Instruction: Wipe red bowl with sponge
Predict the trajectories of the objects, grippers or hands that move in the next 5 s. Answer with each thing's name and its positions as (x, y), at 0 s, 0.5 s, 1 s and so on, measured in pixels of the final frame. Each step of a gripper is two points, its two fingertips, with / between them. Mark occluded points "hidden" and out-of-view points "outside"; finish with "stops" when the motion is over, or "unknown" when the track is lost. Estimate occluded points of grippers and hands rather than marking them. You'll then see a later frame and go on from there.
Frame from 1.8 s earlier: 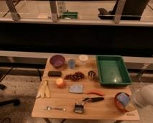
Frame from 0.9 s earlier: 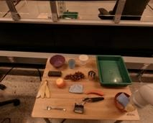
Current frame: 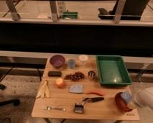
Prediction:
blue sponge: (127, 97) (125, 95) (122, 95) (121, 96) (120, 99) (120, 102) (122, 104) (126, 105) (131, 103) (132, 101) (128, 96)
robot's right gripper: (132, 100)/(132, 99) (130, 98)/(130, 97) (127, 98)/(128, 96) (126, 98)/(126, 97) (125, 101)/(125, 100) (124, 104)/(124, 103) (129, 107)/(129, 106) (132, 109)/(133, 108) (137, 107)/(137, 106) (138, 104)/(138, 103) (134, 99)/(134, 98)

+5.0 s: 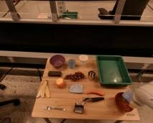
blue sponge: (128, 96) (123, 95) (122, 97) (122, 100) (123, 104) (128, 104) (129, 101) (127, 99) (122, 99) (118, 99) (117, 99)
red bowl: (124, 102) (125, 102) (124, 101) (123, 101) (123, 101) (123, 101) (123, 101) (123, 101) (122, 101) (120, 101) (118, 101)
robot's right gripper: (134, 99)/(134, 98) (129, 97)/(129, 96) (127, 99)/(128, 98) (128, 104)/(129, 103) (130, 107)/(130, 106) (135, 109)/(135, 108) (135, 103)/(136, 102) (135, 103)/(136, 102) (135, 103)/(136, 102) (123, 102)/(124, 101) (121, 102)/(122, 101)

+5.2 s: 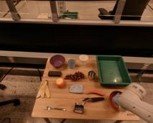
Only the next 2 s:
robot's right gripper: (123, 102)/(124, 101) (123, 105)/(126, 98) (120, 107)/(128, 91) (119, 107)/(128, 90) (118, 107)/(127, 89)

